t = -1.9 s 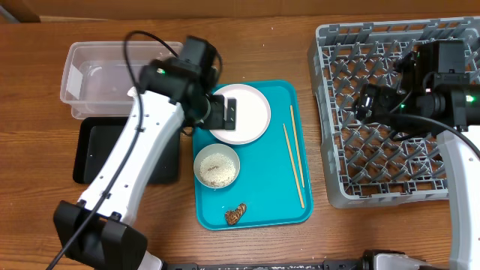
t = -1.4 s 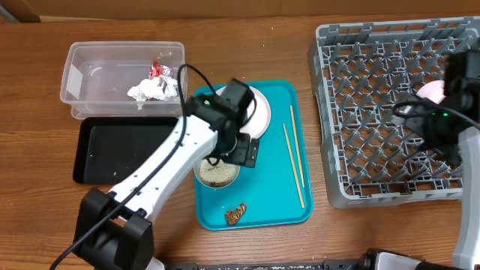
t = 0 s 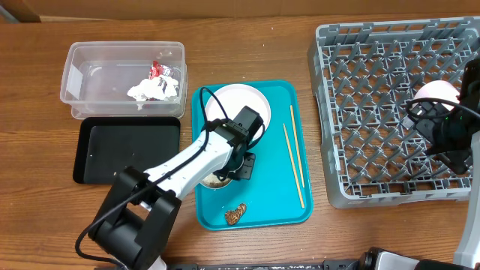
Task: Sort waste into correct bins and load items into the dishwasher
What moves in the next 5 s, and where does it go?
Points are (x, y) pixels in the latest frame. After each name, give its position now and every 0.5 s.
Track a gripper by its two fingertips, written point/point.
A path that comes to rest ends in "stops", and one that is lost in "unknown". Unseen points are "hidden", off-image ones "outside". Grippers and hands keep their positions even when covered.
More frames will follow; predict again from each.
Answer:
small grey bowl: (217, 166) (208, 161) (181, 144) (158, 134) (150, 130) (146, 129) (148, 131) (150, 133) (197, 133) (244, 132) (281, 133)
white rice: (217, 170) (208, 165) (180, 150) (154, 143) (145, 152) (140, 157) stops
robot's left gripper: (235, 174)/(236, 174) (233, 169)/(234, 169) (200, 140)/(200, 140) (168, 128)/(168, 128) (150, 130)/(150, 130) (142, 121)/(142, 121) (141, 120)/(141, 120) (143, 122)/(143, 121) (188, 125)/(188, 125) (259, 139)/(259, 139) (284, 151)/(284, 151)

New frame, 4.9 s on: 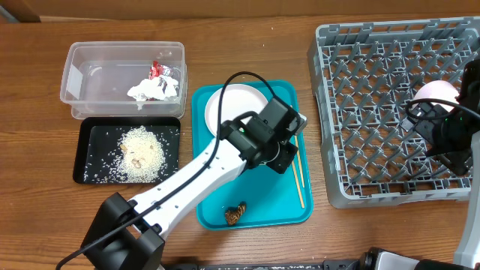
small grey bowl: (282, 131) (279, 141) (271, 153) stops
brown food scrap: (235, 214) (235, 214) (235, 214) (235, 214) (235, 214) (237, 215) (237, 215) (230, 214) (227, 208) hidden hidden
robot's left gripper: (284, 154)/(284, 154) (282, 159)/(284, 159) (261, 164)/(283, 177) (234, 173)/(262, 186) (215, 199)/(242, 213) (220, 207)/(243, 218) (223, 213)/(242, 222) (231, 222)/(232, 223) (220, 190)/(221, 191) (143, 154)/(144, 154) (110, 146)/(111, 146)

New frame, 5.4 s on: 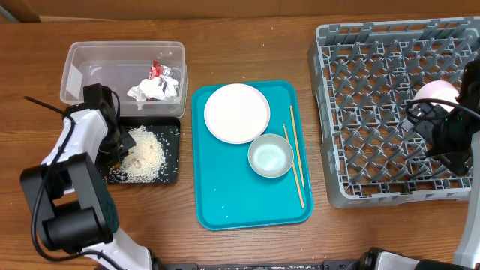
robot's left gripper: (116, 160)/(118, 159) (109, 169)/(126, 160) (101, 135)/(128, 118) (143, 166)/(180, 157) (122, 177)/(165, 171) (103, 179)/(152, 177) (104, 171)/(148, 163) (98, 173)/(141, 162) stops
robot's right gripper: (406, 130)/(442, 161) (406, 130)/(443, 161) (407, 126)/(443, 157) (368, 107)/(402, 129) (363, 118)/(399, 138) (314, 115)/(351, 120) (283, 127)/(318, 128) (278, 131)/(312, 132) (276, 130)/(310, 131) (273, 160)/(299, 161) (283, 164)/(291, 166)

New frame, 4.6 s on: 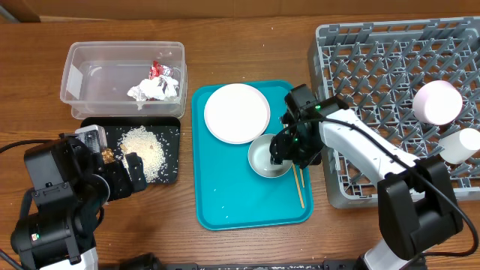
small grey bowl: (271, 155) (269, 155) (271, 146) (276, 122) hidden hidden hidden hidden hidden hidden hidden
robot's right gripper: (273, 162)/(296, 163) (285, 165)/(290, 165) (293, 160)/(293, 160) (326, 95)/(326, 95) (431, 22)/(432, 22) (475, 35)/(475, 35) (467, 56)/(468, 56) (426, 58)/(446, 59) (427, 48)/(462, 51) (310, 74)/(339, 75) (258, 104)/(283, 102)

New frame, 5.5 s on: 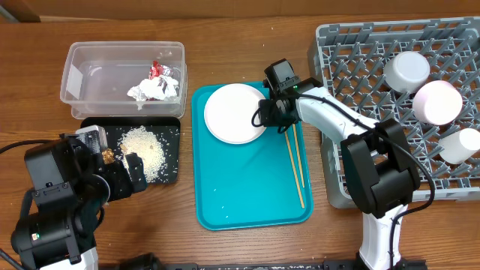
pale pink plate: (237, 114) (250, 91) (269, 43) hidden (379, 41) hidden (359, 55) stops
robot's right gripper: (264, 119)/(270, 120) (269, 122)/(269, 122) (312, 42)/(312, 42) (412, 12)/(412, 12) (424, 46)/(425, 46) (399, 65)/(400, 65) (349, 72)/(389, 75) (309, 81)/(345, 86) (269, 151)/(302, 146) (270, 167)/(300, 162) (269, 175)/(297, 171)

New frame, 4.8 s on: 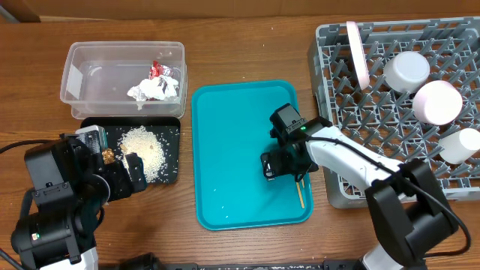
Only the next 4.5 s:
wooden chopstick: (293, 166) (284, 168) (283, 169) (285, 169) (294, 156) (312, 124) (332, 105) (348, 106) (343, 115) hidden
robot's right gripper: (267, 174)/(297, 169) (282, 181)/(292, 180) (286, 183)/(290, 182) (289, 184)/(293, 183) (291, 183)/(292, 183) (297, 149)/(297, 149) (344, 127)/(344, 127) (350, 127)/(350, 127) (345, 136)/(345, 136) (341, 139)/(347, 138)

